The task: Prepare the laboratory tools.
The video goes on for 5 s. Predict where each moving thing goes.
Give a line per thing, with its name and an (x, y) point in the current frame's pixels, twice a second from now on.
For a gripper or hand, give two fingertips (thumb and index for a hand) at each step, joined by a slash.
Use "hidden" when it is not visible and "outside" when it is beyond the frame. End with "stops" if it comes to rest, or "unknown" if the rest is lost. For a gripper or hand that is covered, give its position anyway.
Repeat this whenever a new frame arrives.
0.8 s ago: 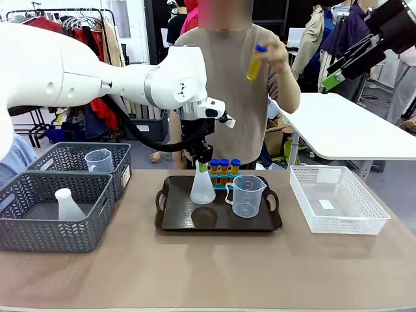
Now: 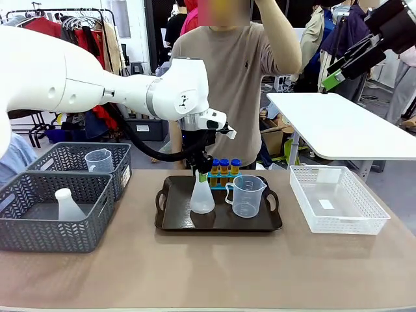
blue-capped test tube with yellow liquid: hidden hidden hidden hidden (221, 53) (208, 117) (204, 163) (205, 171) stops
human hand on the right: outside outside outside outside (220, 45)/(221, 34) (211, 109)/(208, 102) (207, 151)/(200, 148) (226, 152)/(225, 152) (255, 146)/(265, 148) (252, 165)/(258, 170) outside
robot's left gripper: (203, 182)/(197, 176) (204, 182)/(196, 174) (206, 181)/(192, 168) (205, 178)/(191, 167) (206, 179)/(192, 168) (204, 168)/(190, 157) (189, 132)/(173, 126) (165, 109)/(149, 102) (166, 110)/(151, 103) (156, 66)/(142, 65) (133, 43)/(121, 39)

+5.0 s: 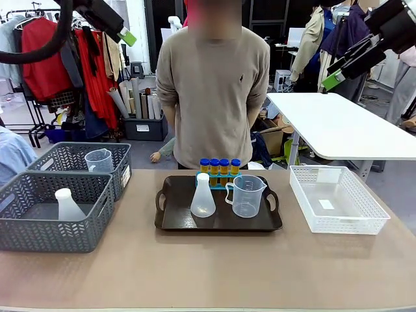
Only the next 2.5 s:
robot's left gripper: (133, 43)/(121, 39) (120, 47)/(113, 42) (123, 52)/(119, 47) (127, 64)/(124, 56) stops

